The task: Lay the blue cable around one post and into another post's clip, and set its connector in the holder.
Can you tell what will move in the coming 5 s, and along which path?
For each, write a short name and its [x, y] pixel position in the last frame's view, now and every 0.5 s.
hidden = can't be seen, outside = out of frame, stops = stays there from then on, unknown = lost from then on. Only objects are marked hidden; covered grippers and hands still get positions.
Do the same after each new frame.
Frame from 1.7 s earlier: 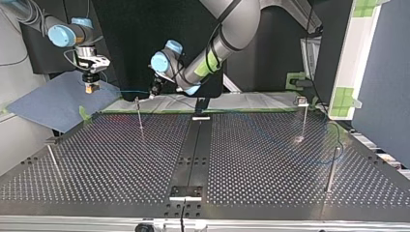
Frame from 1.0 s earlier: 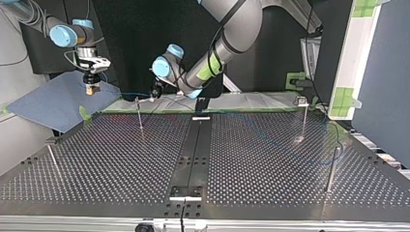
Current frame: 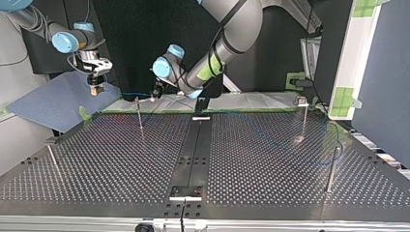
blue cable: [238, 114] [238, 114] [238, 114] [236, 113] [236, 113] [237, 114] [238, 116] [239, 117] [239, 118] [240, 121] [240, 124]
cable connector: [97, 90] [96, 93] [95, 95] [95, 95] [96, 95] [96, 95] [96, 95] [95, 96] [95, 97] [97, 99] [98, 101]
robot's left gripper: [152, 100] [153, 101] [156, 99] [153, 96] [149, 98] [151, 100] [155, 104] [160, 103] [159, 106] [161, 110] [161, 113]
robot's right gripper: [98, 90] [97, 93] [96, 95] [96, 95] [96, 95] [96, 95] [97, 95] [96, 96] [96, 97] [98, 98] [99, 101]

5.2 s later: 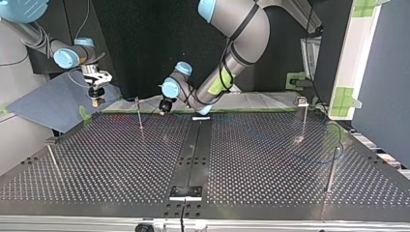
robot's left gripper: [162, 114] [163, 115] [163, 116] [164, 111] [156, 107] [150, 94] [144, 94] [143, 93] [144, 94] [147, 95] [148, 96]

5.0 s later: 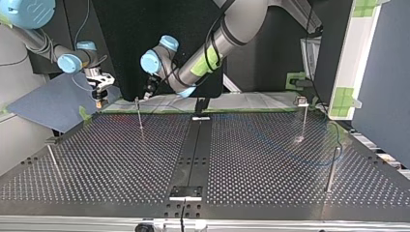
robot's left gripper: [148, 96] [148, 93] [148, 95] [149, 100] [153, 106] [166, 118] [184, 126] [191, 118] [200, 108] [209, 94] [214, 77]

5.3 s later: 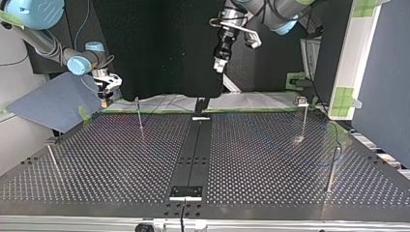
blue cable: [242, 117] [242, 117] [240, 117] [238, 117] [236, 118] [235, 120] [233, 122] [229, 124] [225, 123] [221, 123] [216, 122]
cable connector: [108, 103] [108, 103] [105, 104] [100, 108] [98, 115] [97, 117] [94, 120] [87, 122] [79, 123] [71, 124] [62, 124]
robot's left gripper: [218, 69] [226, 58] [231, 49] stops
robot's right gripper: [108, 102] [108, 103] [105, 103] [100, 107] [98, 115] [98, 116] [94, 120] [87, 122] [78, 123] [71, 124] [62, 123]

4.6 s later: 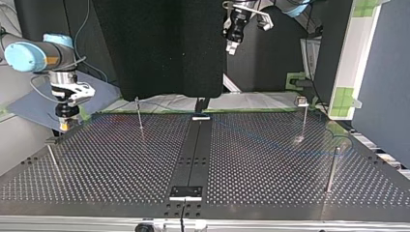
blue cable: [220, 123] [215, 122] [211, 120] [208, 119] stops
cable connector: [69, 124] [60, 124] [52, 123] [47, 122] [45, 124] [46, 125] [45, 128] [48, 130] [48, 133] [50, 134] [53, 135]
robot's right gripper: [69, 124] [60, 123] [50, 123] [45, 122] [44, 124] [45, 125] [44, 127] [47, 130] [46, 132] [48, 133] [52, 135]

